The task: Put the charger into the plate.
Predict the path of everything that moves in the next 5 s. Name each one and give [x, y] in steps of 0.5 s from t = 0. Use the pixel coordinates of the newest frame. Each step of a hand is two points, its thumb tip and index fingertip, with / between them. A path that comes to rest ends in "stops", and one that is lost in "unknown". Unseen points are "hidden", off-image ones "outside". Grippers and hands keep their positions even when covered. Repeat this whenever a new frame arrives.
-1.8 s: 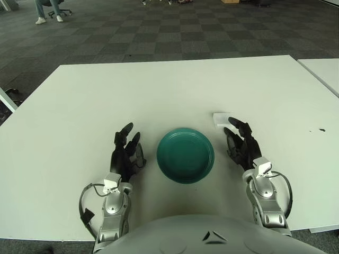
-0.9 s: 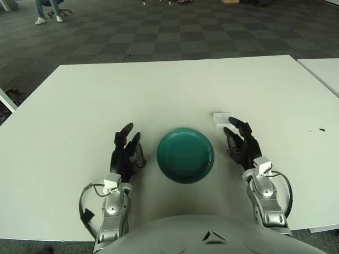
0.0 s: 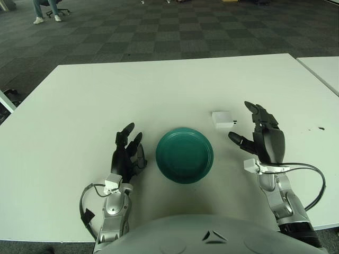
white charger: [223, 120] [223, 120] [223, 120] [223, 120] [223, 120] [223, 119] [224, 116] [226, 115] [227, 114] [225, 117] [213, 128]
right robot hand: [229, 134]/[245, 102] [221, 138]/[230, 106] [216, 137]/[222, 108] [210, 137]/[214, 109] [208, 134]/[208, 106] [210, 130]/[209, 106] [213, 127]/[211, 105] [214, 125]/[213, 106] [215, 125]/[215, 108] [215, 131]/[212, 111] [205, 144]/[198, 121]

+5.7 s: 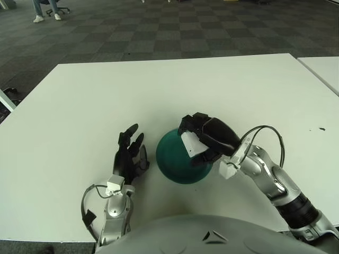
white charger: [197, 143] [190, 154] [185, 161] [181, 160] [181, 154] [175, 152] [168, 153] [172, 153] [176, 153] stops
right robot hand: [192, 162]/[179, 133] [186, 174]/[172, 144] [184, 184]/[166, 151] [188, 180]/[161, 149] [183, 175]/[163, 144] [183, 169]/[163, 142] [186, 163]/[166, 136] [194, 152]/[178, 126] [203, 141]/[189, 116] [213, 133]/[207, 113] [230, 132]/[222, 117]

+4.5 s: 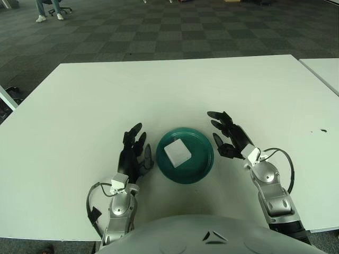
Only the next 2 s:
right robot hand: [213, 133]/[207, 113] [230, 132]/[222, 117] [231, 132]/[225, 117] [231, 133]/[225, 116] [229, 134]/[225, 116]

